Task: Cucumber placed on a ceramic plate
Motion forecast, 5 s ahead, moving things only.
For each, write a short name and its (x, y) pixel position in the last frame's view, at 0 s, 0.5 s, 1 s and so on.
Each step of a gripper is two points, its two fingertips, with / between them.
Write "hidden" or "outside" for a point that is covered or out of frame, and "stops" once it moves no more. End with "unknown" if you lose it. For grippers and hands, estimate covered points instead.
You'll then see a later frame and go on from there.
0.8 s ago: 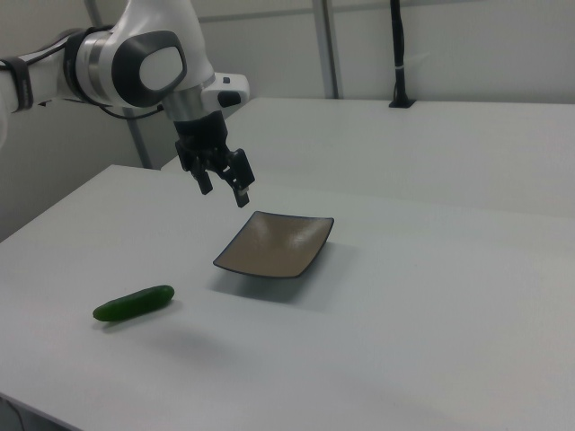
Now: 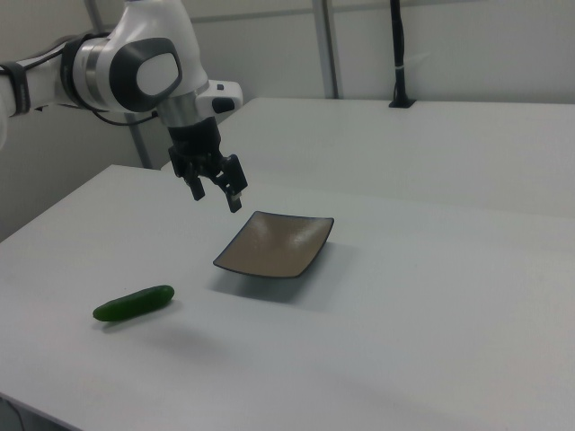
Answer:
green cucumber: (134, 304) (134, 304) (134, 304) (134, 304) (134, 304) (134, 305) (135, 306) (136, 307) (157, 275) (191, 264) (228, 256)
black robot gripper: (199, 198)/(235, 209) (197, 196)/(232, 210) (196, 195)/(228, 210) (174, 219)/(200, 234) (146, 249)/(165, 265) (142, 267)/(156, 283) (143, 282)/(153, 297) (144, 297)/(149, 312) (164, 265)/(170, 279) (197, 250)/(204, 263) (232, 239)/(240, 250)

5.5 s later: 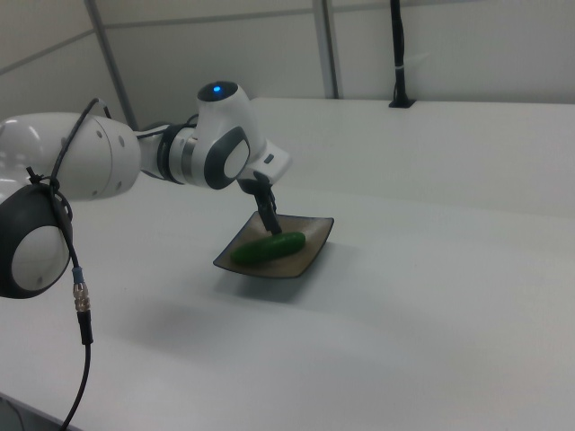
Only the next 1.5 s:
black robot gripper: (269, 227)/(278, 236) (250, 206)/(270, 226) (233, 207)/(262, 221) (219, 209)/(255, 217)

